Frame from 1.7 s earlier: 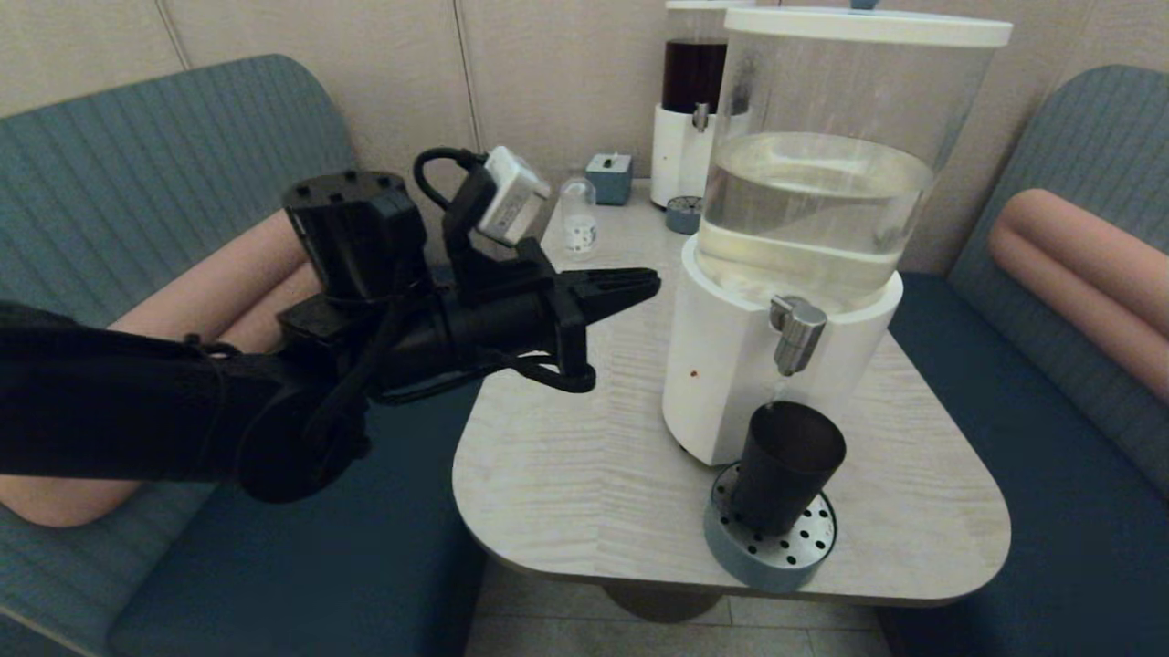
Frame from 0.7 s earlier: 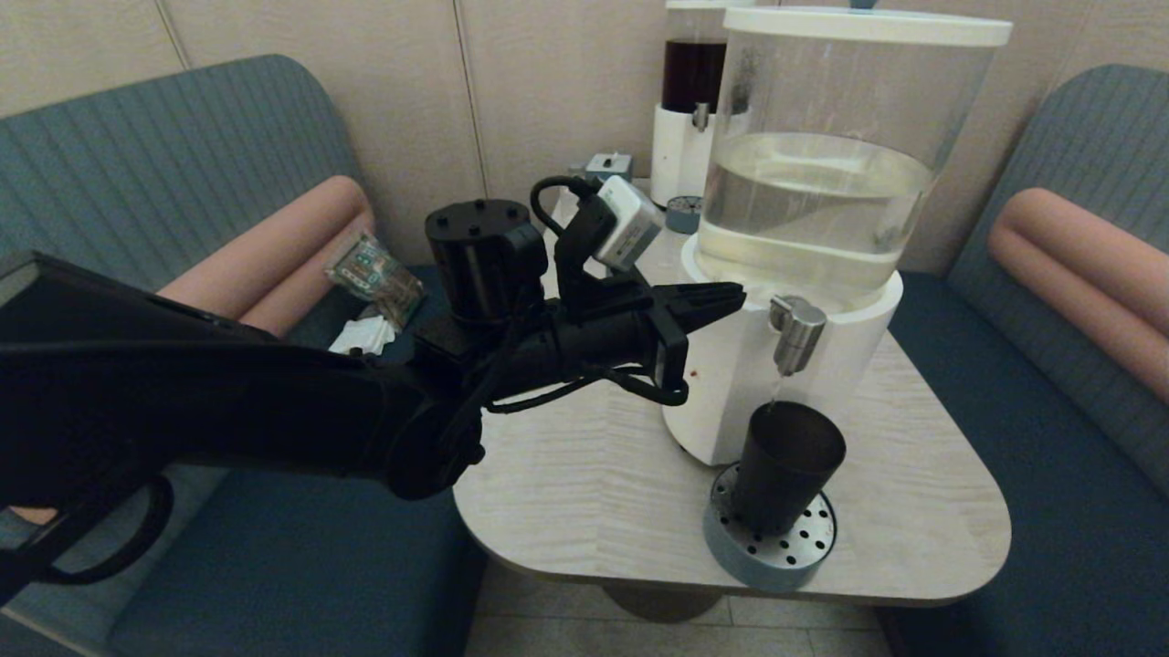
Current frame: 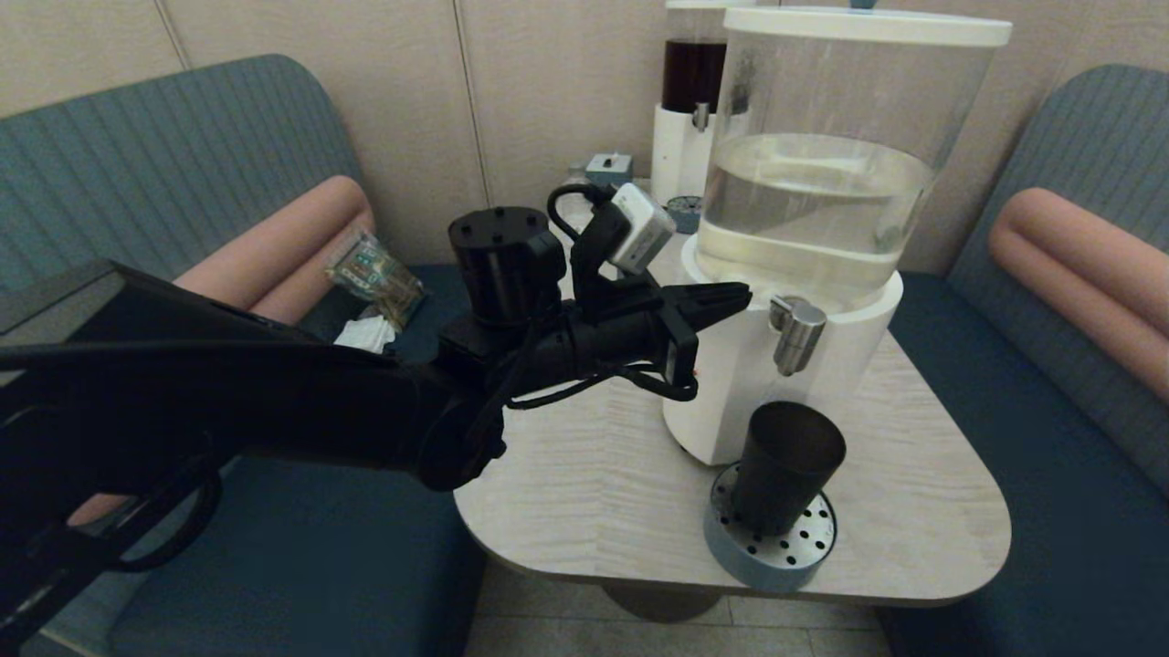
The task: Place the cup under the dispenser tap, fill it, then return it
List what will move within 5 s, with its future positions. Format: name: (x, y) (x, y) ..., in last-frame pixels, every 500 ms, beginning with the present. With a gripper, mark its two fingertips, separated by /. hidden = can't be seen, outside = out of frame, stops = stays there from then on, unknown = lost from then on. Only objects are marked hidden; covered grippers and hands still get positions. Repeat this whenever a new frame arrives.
robot's left gripper: (744, 288)/(745, 290) (766, 284)/(767, 286) (793, 285)/(795, 286) (818, 274)/(820, 275) (794, 231)/(796, 232) (742, 296)/(744, 298) (736, 321)/(737, 323) (750, 305)/(751, 307) (759, 303)/(761, 304) (772, 298)/(774, 300) (782, 300)/(783, 302)

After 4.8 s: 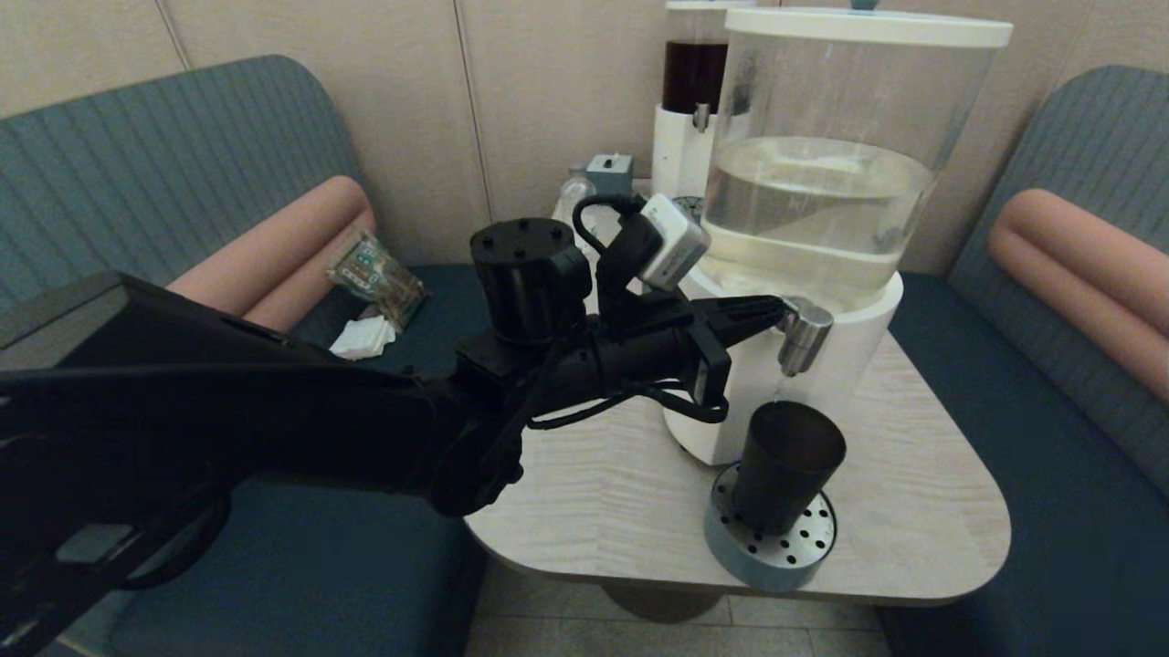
robot's left gripper: (778, 302)/(780, 303) (794, 295)/(795, 297) (828, 299)/(829, 300) (818, 297)/(820, 299) (743, 263)/(745, 265) (651, 362)/(683, 403) (683, 401)/(741, 502) (709, 405)/(767, 507) (706, 399)/(761, 492) (718, 396)/(772, 484) (731, 399)/(785, 486)

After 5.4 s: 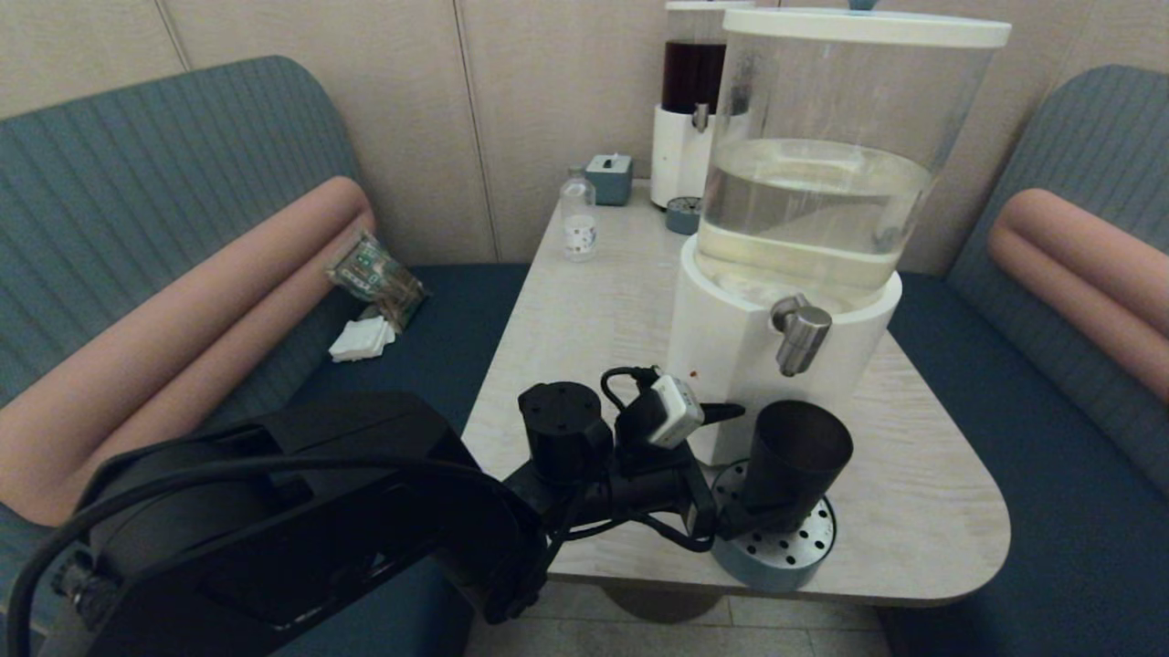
dark plastic cup: (793, 465) (793, 467) (798, 472) (803, 478) (791, 481) (705, 445) (625, 409) (591, 395) (558, 381) stops
robot's left gripper: (743, 408)/(797, 497) (760, 420)/(815, 514) (779, 423)/(837, 520) (795, 443)/(835, 510) (796, 449)/(829, 505) (717, 430)/(749, 481) (586, 351)/(615, 384) (560, 351)/(587, 375) (553, 368)/(577, 390) (548, 370)/(584, 402) (536, 371)/(579, 409)

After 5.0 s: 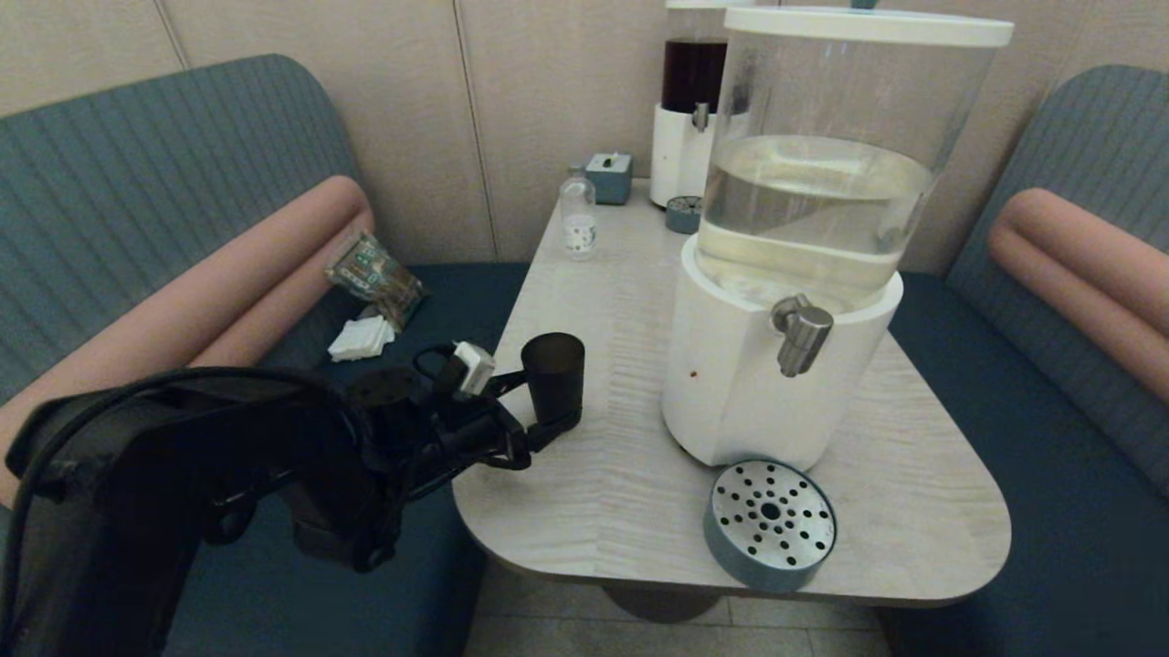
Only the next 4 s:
robot's left gripper: (536, 371)/(579, 409) (501, 401)/(550, 451) (444, 409)/(493, 465) (325, 366)/(327, 367) (45, 364)/(48, 364) outside outside outside outside

